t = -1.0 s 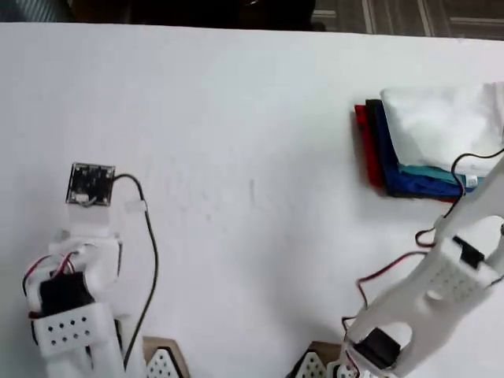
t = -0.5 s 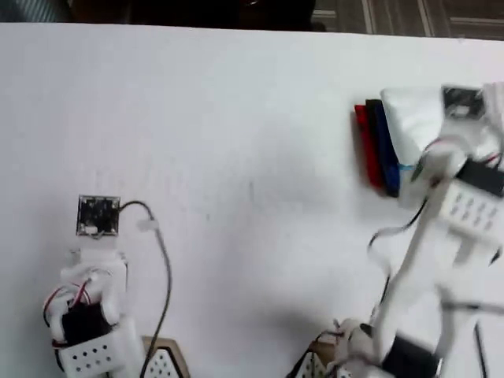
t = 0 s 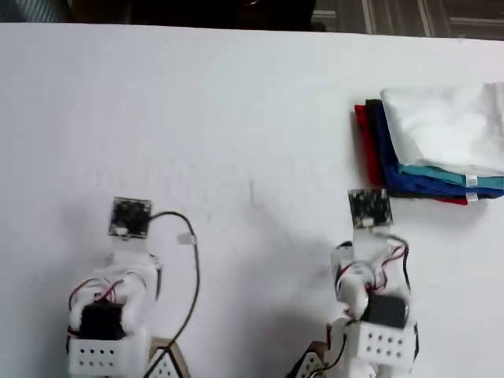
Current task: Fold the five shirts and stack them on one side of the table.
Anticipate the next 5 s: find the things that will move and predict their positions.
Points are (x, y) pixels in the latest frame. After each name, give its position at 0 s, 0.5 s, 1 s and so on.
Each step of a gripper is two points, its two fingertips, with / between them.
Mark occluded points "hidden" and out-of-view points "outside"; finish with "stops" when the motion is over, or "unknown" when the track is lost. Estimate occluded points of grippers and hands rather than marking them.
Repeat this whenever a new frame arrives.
right gripper: (363, 246)/(357, 247) (362, 258)/(356, 258) stops

